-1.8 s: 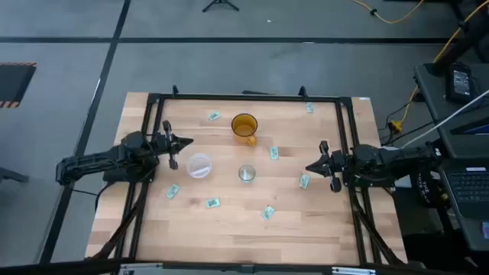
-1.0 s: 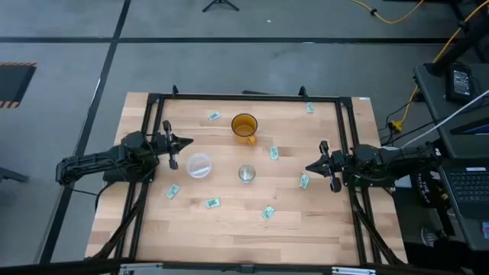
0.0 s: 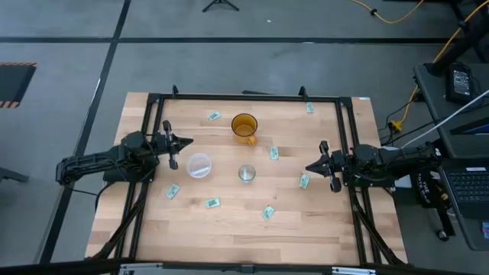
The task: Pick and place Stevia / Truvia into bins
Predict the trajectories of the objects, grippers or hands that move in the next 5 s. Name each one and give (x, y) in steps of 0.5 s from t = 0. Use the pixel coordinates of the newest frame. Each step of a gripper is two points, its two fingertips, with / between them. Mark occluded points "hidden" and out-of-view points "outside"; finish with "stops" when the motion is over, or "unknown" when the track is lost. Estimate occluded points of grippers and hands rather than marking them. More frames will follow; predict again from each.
robot's left gripper: (193, 141)/(193, 141) (193, 141)/(193, 141) (193, 141)/(193, 141) (193, 141)/(193, 141) (193, 141)/(193, 141) (193, 141)/(193, 141) (193, 140)/(193, 141) (193, 140)/(193, 140) (192, 137)/(192, 138) (192, 127)/(192, 127) (201, 126)/(201, 126)
robot's right gripper: (306, 170)/(306, 169) (306, 170)/(306, 169) (306, 170)/(306, 169) (306, 170)/(306, 169) (306, 170)/(306, 169) (306, 170)/(306, 169) (306, 170)/(306, 169) (306, 151)/(306, 150) (306, 138)/(306, 137) (305, 127)/(306, 126) (302, 119)/(303, 118)

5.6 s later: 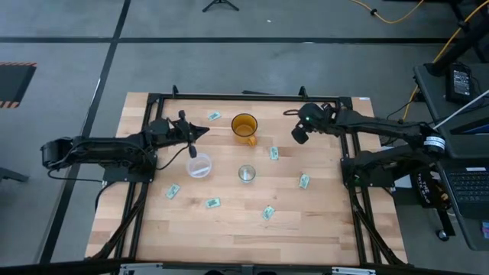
robot's right gripper: (303, 121)/(304, 120) (305, 120)/(310, 117) (304, 116)/(313, 112) (304, 112)/(313, 109) (304, 110)/(313, 107) (304, 109)/(313, 106) (305, 110)/(313, 108) (305, 109)/(313, 107) (305, 111)/(313, 109) (305, 114)/(310, 112) (307, 114)/(308, 113)

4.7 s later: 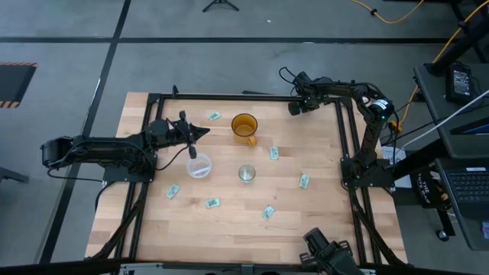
green sweetener packet: hidden hidden hidden hidden hidden hidden (274, 146) (271, 140) (270, 139) (269, 146) (270, 156)
robot's left gripper: (210, 130)/(210, 130) (210, 130)/(210, 130) (210, 130)/(210, 130) (210, 134)/(210, 135) (211, 141)/(211, 141) (212, 146)/(212, 146) (212, 143)/(212, 146) (212, 137)/(213, 144) (217, 131)/(219, 138) (243, 134)/(244, 145) (256, 145)/(256, 156)
robot's right gripper: (306, 114)/(309, 113) (305, 115)/(305, 115) (296, 118)/(296, 118) (286, 130)/(286, 130) (279, 133)/(279, 133) (279, 150)/(279, 150) (274, 150)/(274, 150) (271, 141)/(271, 141) (269, 144)/(269, 144) (269, 147)/(269, 147) (269, 159)/(269, 159)

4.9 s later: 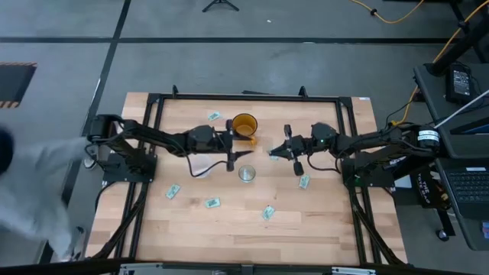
green sweetener packet: (270, 153) (270, 168) (270, 167) (269, 167) (269, 167) (258, 164) (243, 160) (226, 158) (217, 161) (209, 158) hidden
robot's left gripper: (254, 141)/(254, 152) (265, 160)/(264, 171) (269, 163)/(267, 173) (268, 166)/(268, 170) (268, 165)/(268, 166) (263, 163)/(263, 163) (243, 159)/(243, 159) (224, 155)/(224, 156) (216, 160)/(216, 160) (207, 159)/(207, 159) (200, 163)/(200, 163)
robot's right gripper: (269, 155)/(269, 155) (270, 171)/(270, 171) (270, 170)/(270, 170) (270, 170)/(270, 170) (270, 171)/(269, 169) (269, 169)/(268, 163) (274, 161)/(274, 160) (275, 161)/(275, 161) (274, 156)/(274, 155) stops

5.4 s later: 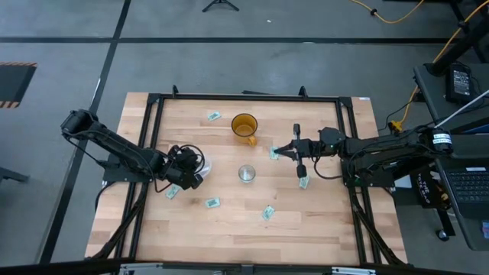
robot's left gripper: (199, 163)/(200, 164) (198, 162)/(200, 165) (206, 158)/(207, 160) (216, 157)/(216, 157) (215, 138)/(215, 138) (208, 122)/(208, 122) (209, 117)/(209, 117) (211, 111)/(211, 112) (208, 108)/(211, 113) (209, 110)/(213, 116) (208, 114)/(212, 119)
robot's right gripper: (274, 152)/(274, 152) (274, 152)/(274, 152) (274, 152)/(274, 152) (273, 144)/(273, 144) (270, 135)/(270, 135) (270, 133)/(270, 132) (270, 129)/(270, 129) (272, 126)/(272, 125) stops

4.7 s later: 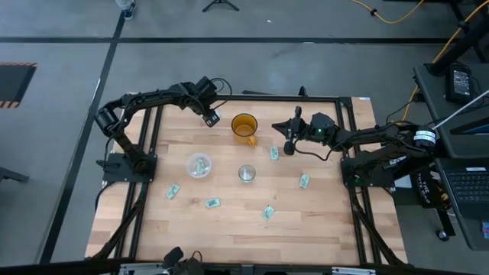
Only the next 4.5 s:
green sweetener packet: (214, 116) (214, 116) (214, 116) (214, 116) (216, 114) (219, 112) (222, 113) (228, 118) (222, 127) (214, 139)
robot's left gripper: (208, 111)/(212, 116) (208, 113)/(212, 119) (208, 116)/(211, 121) (210, 119)/(211, 121) (212, 120)/(212, 120) (215, 116)/(215, 116) (219, 119)/(219, 119) (225, 122)/(225, 122) (220, 126)/(220, 126) (211, 142)/(211, 143)

